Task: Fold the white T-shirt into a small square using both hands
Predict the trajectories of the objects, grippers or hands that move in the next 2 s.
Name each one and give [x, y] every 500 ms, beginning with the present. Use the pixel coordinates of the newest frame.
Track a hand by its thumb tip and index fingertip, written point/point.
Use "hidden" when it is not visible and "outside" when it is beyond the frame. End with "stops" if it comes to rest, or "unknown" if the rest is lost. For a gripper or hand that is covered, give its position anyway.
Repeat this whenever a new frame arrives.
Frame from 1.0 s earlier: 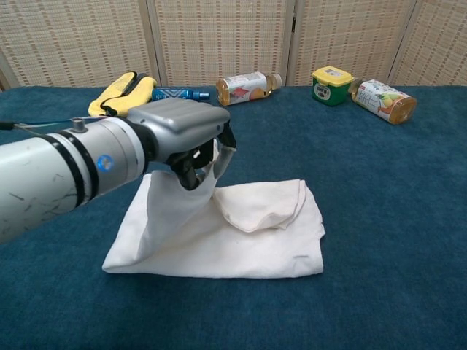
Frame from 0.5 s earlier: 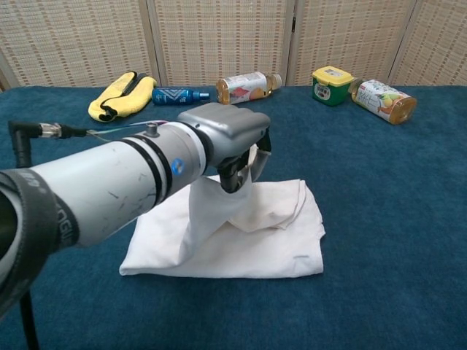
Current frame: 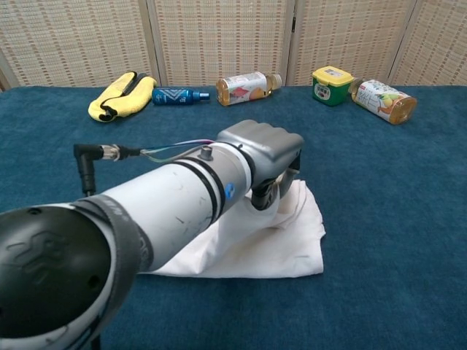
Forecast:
five-fingered robot hand: [277, 189]/[282, 195] [294, 196]/[298, 201] [305, 208]/[341, 143] [244, 170]/[273, 96] [123, 142]/[143, 74]

